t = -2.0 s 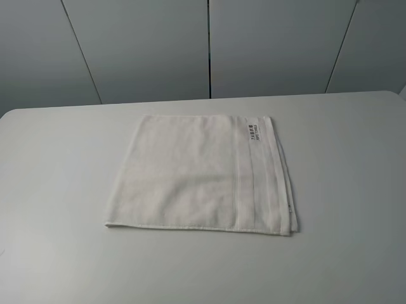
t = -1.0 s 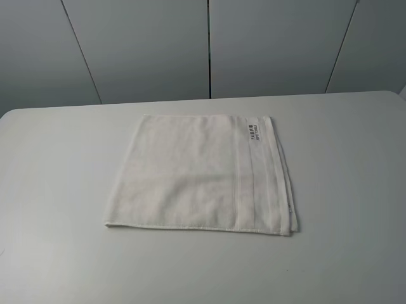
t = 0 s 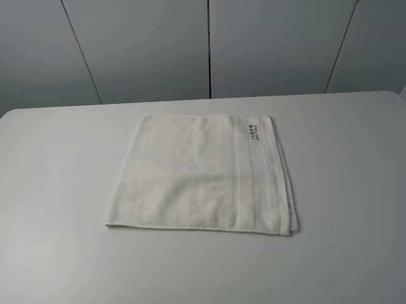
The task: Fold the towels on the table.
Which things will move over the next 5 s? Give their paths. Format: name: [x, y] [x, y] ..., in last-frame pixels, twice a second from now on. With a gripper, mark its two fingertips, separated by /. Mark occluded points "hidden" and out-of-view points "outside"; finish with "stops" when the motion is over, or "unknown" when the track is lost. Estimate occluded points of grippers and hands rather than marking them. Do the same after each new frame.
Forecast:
left gripper: outside outside outside outside [66, 152]/[65, 143] [89, 209]/[87, 173] [106, 236]/[107, 193] [110, 246]/[114, 203] [111, 247]/[116, 205] [114, 245]/[118, 203] [115, 244]/[119, 202]
right gripper: outside outside outside outside [341, 132]/[338, 122] [308, 160]/[303, 152] [298, 170]/[293, 162] [292, 179]/[301, 141] [289, 198]/[299, 151] [287, 233]/[280, 183] [287, 243]/[277, 195]

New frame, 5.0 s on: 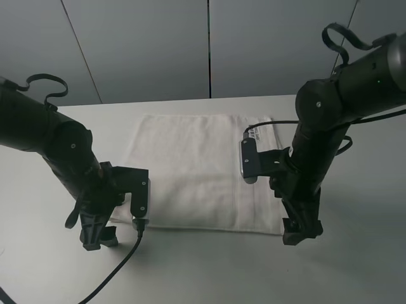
white towel: [202, 173] [202, 173] [202, 173] [202, 172] [202, 172] [204, 171] [204, 174] [206, 178] [208, 179] [210, 173] [215, 166]
left gripper: [115, 244]/[119, 202] [116, 243]/[121, 201] [116, 243]/[121, 201] [116, 243]/[121, 201] [118, 241]/[122, 201] [123, 220]/[124, 209] [125, 216]/[126, 211] [123, 211]/[123, 206] [121, 198]/[121, 193] [126, 180]/[125, 174] [132, 153]/[131, 148]
right gripper: [287, 243]/[277, 195] [287, 247]/[277, 202] [286, 245]/[277, 201] [279, 215]/[278, 210] [279, 215]/[278, 210] [279, 215]/[278, 210] [276, 220]/[275, 215] [283, 224]/[283, 219] [289, 221]/[290, 215] [287, 197]/[288, 190] [275, 157]/[278, 152]

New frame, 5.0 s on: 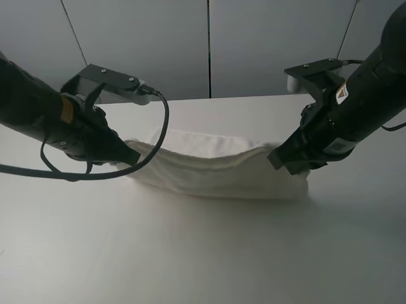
white towel: [216, 167] [208, 158] [212, 158] stops
left gripper: [132, 154]/[131, 149] [133, 139]/[132, 134] [147, 138]/[146, 133] [146, 131]/[136, 118] [151, 119]/[138, 106] [144, 129]/[117, 119] [142, 139]/[110, 132] [143, 149]/[114, 144] [143, 154]/[116, 149] stops
right gripper: [277, 159]/[279, 154] [261, 139]/[264, 136] [258, 141]/[262, 136] [257, 137]/[274, 142] [269, 146]/[311, 141] [265, 146]/[313, 143] [264, 149]/[315, 147] [265, 154]/[316, 152] [265, 157]/[316, 155] [263, 158]/[312, 156] [258, 160]/[304, 161]

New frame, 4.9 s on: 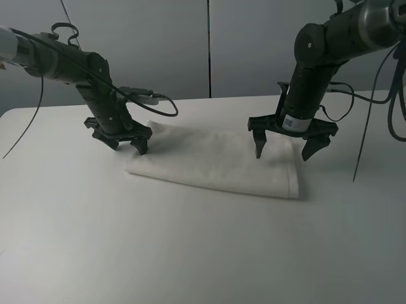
white towel: [214, 161] [214, 161] [214, 161] [213, 160] [215, 157] [206, 154] [189, 151] [177, 150] [174, 154] stops
left gripper: [143, 154]/[116, 149] [143, 154]/[116, 149] [143, 155]/[116, 149] [144, 156]/[118, 151] [145, 157]/[118, 152] [144, 158]/[118, 153] [144, 158]/[117, 153] [144, 158]/[117, 153] [144, 158]/[117, 153] [139, 158]/[111, 150] [135, 122]/[106, 114]
right gripper: [258, 158]/[304, 160] [259, 166]/[304, 166] [261, 170]/[301, 170] [267, 169]/[286, 166] [272, 157]/[282, 152] [251, 139]/[261, 134] [212, 125]/[222, 120] [182, 120]/[192, 117] [169, 122]/[180, 121] [165, 123]/[176, 122] [158, 114]/[174, 121]

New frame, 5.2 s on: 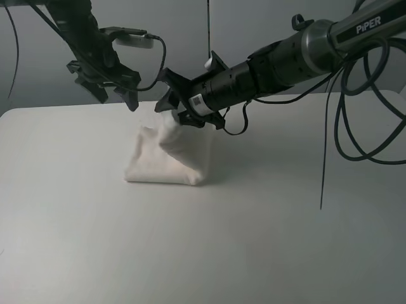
left gripper: [134, 111]/[104, 103] [130, 93]/[99, 86] [119, 62]/[85, 54] [55, 50]/[26, 41] outside outside outside outside outside outside outside
right gripper: [156, 111]/[174, 120] [140, 104]/[172, 126] [159, 84]/[202, 87] [244, 46]/[290, 38] outside outside outside outside outside outside outside

